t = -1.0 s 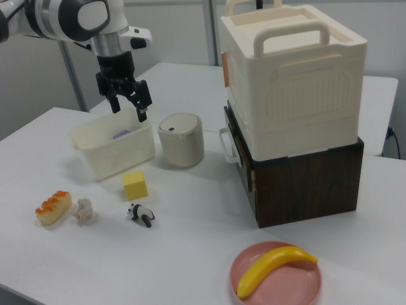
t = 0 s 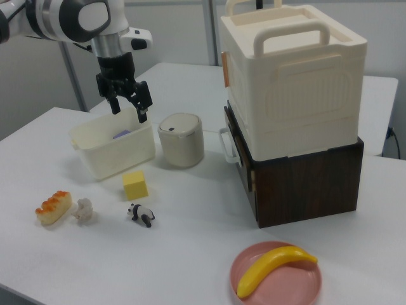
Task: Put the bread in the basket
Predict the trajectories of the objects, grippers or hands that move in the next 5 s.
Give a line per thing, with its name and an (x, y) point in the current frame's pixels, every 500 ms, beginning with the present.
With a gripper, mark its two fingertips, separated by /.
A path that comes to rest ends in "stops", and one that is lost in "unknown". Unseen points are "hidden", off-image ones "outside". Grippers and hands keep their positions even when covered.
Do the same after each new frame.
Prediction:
bread roll with orange topping: (54, 208) (54, 208) (54, 208) (54, 208) (54, 208) (55, 208) (63, 194) (82, 162) (101, 129) hidden hidden
gripper: (142, 121)/(118, 114) (139, 127)/(114, 120) (117, 141)/(90, 135) (86, 157)/(61, 154) (69, 183)/(44, 180) (71, 209)/(48, 208) (63, 202)/(54, 202) (67, 145)/(57, 143) (110, 125)/(102, 120) (123, 127)/(108, 115) (120, 121)/(101, 114)

